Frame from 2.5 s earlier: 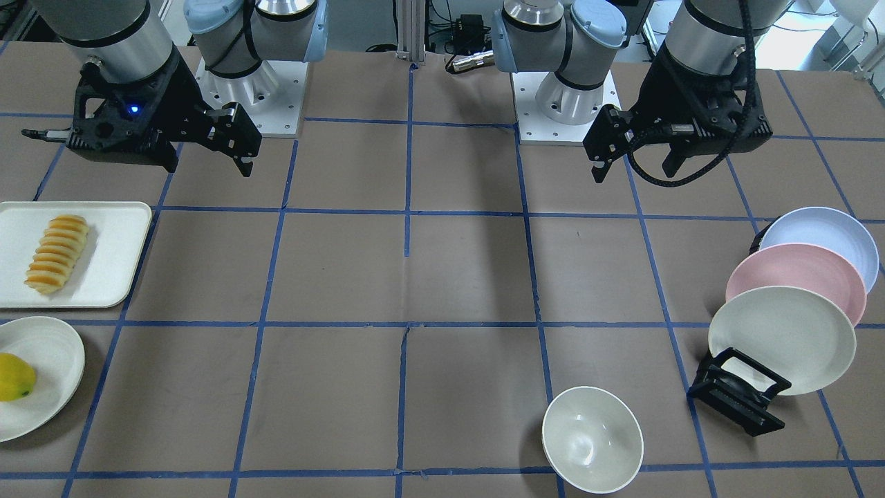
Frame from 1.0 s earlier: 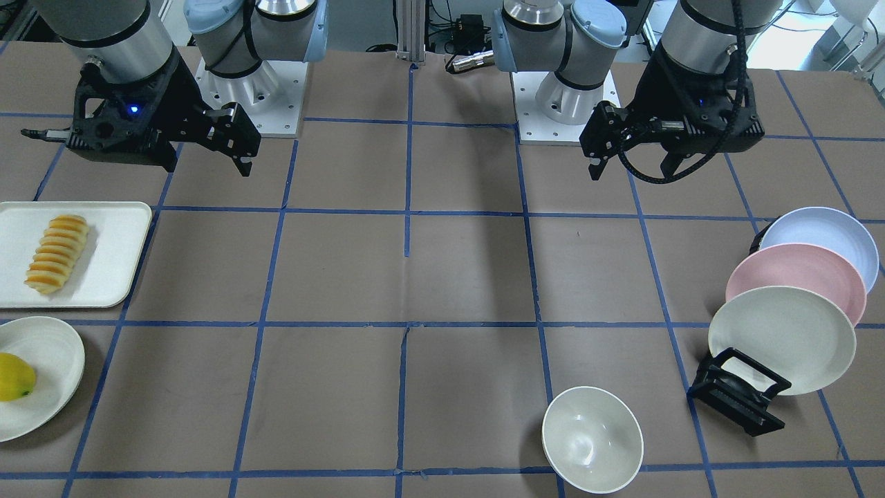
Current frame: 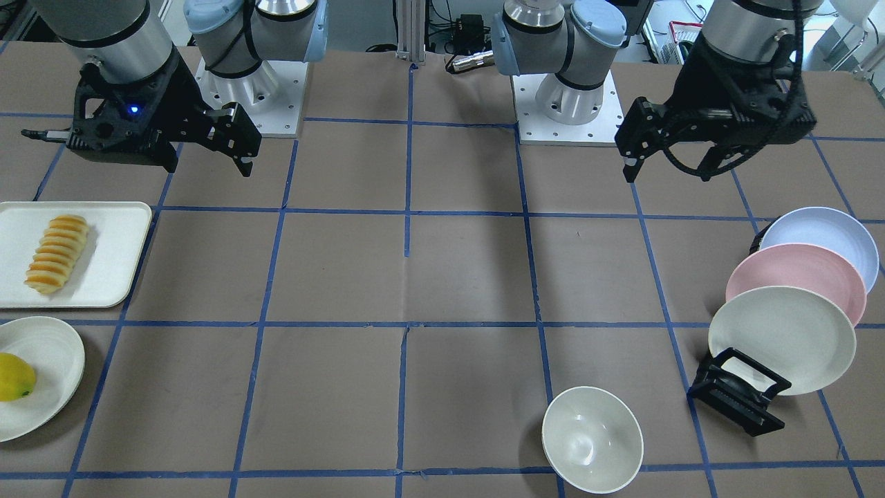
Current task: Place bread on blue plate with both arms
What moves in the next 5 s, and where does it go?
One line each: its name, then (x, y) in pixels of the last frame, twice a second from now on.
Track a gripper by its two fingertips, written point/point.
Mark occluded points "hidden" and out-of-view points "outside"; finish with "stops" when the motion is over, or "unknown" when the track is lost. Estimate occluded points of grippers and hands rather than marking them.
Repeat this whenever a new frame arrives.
ridged bread loaf: (57, 253) (57, 253) (57, 253) (57, 253) (57, 253) (57, 253) (57, 253) (57, 253) (53, 253) (40, 253) (27, 253)
robot's left gripper: (699, 176)/(631, 178) (806, 176)/(751, 190) outside/(861, 186) outside (876, 199)/(855, 223) (863, 202)/(838, 225) (854, 213)/(833, 233) (844, 223)/(839, 229) (858, 220)/(857, 221) (876, 200)/(876, 200) (854, 215)/(852, 216)
robot's right gripper: (246, 175)/(177, 171) (221, 183)/(153, 177) (120, 202)/(58, 191) (69, 231)/(9, 214) (62, 249)/(8, 231) (57, 257)/(4, 246) (63, 258)/(12, 249) (68, 261)/(19, 253) (79, 259)/(32, 252) (66, 261)/(43, 257) (32, 259)/(23, 258)

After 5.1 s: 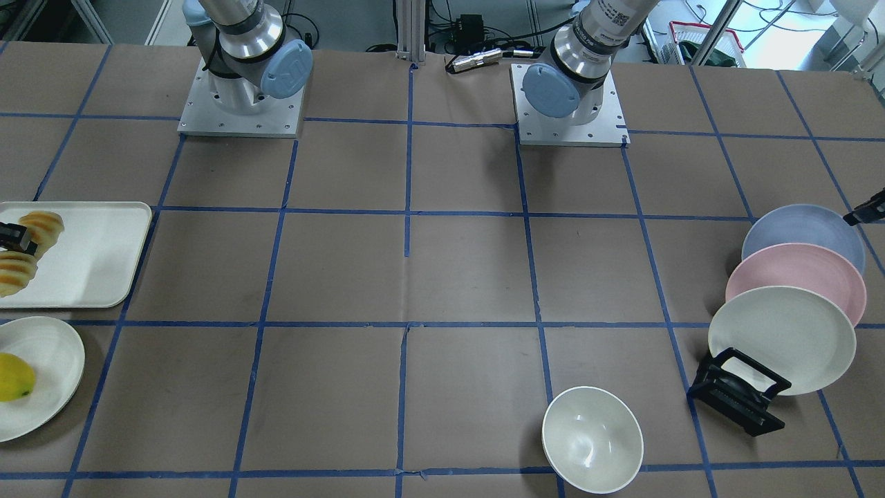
ridged bread loaf: (25, 253) (30, 246) (35, 239) (37, 238) (41, 236) (55, 232) (70, 228) (87, 225) (110, 223) (163, 229) (215, 235)
blue plate: (803, 249) (802, 248) (802, 247) (815, 236) (820, 224) (771, 204) (691, 225) (579, 289) (478, 321) (445, 306) (414, 292)
robot's left gripper: (854, 217)/(850, 220) (850, 220)/(836, 232) (837, 228)/(835, 230) (846, 222)/(846, 222) (876, 192)/(876, 192) (840, 155)/(840, 155) (740, 205)/(740, 205) (632, 281)/(632, 281) (527, 299)/(527, 299) (470, 280)/(470, 280) (458, 273)/(458, 273)
robot's right gripper: (28, 257)/(20, 256) (26, 247)/(20, 246) (38, 241)/(32, 240) (40, 240)/(33, 239) (43, 238)/(36, 237) (60, 235)/(53, 234) (74, 231)/(67, 230) (90, 227)/(84, 226) (117, 225)/(110, 223) (162, 226)/(155, 225) (221, 233)/(214, 232)

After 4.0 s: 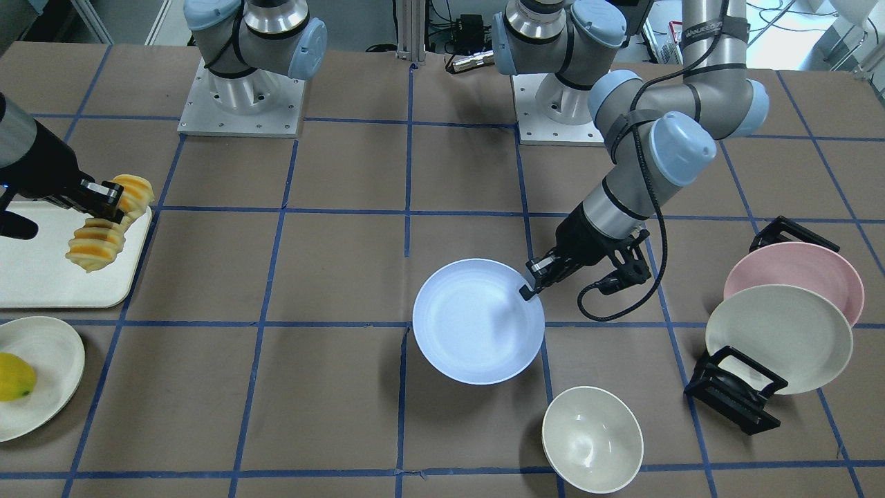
ridged bread loaf: (109, 223) (162, 228) (215, 235) (259, 246) (314, 271) (367, 295) (390, 295) (409, 295) stops
blue plate: (478, 321) (445, 306) (414, 292) (407, 292) stops
robot's left gripper: (528, 299)/(528, 299) (471, 280)/(471, 280) (458, 273)/(458, 273) (454, 272)/(453, 272) (512, 288)/(485, 298) (627, 260)/(573, 271) (663, 184)/(601, 192) (642, 176)/(577, 181) (640, 180)/(575, 185) (640, 179)/(576, 184) (652, 185)/(586, 188)
robot's right gripper: (116, 225)/(109, 223) (161, 226)/(154, 225) (221, 233)/(214, 232) (263, 241)/(256, 240) (315, 255)/(308, 254) (373, 286)/(367, 286) (401, 292)/(396, 291) (411, 295)/(405, 294) (419, 292)/(413, 292) (415, 290)/(407, 289) (426, 289)/(391, 284)

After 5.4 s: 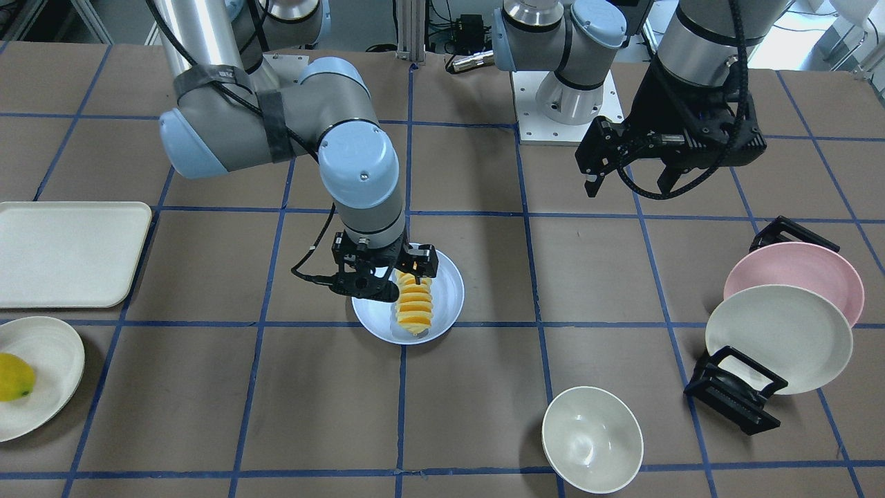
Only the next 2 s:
robot's right gripper: (416, 281)/(364, 274) (340, 258)/(279, 254) (267, 210)/(202, 200) (241, 195)/(173, 182) (230, 193)/(164, 178)

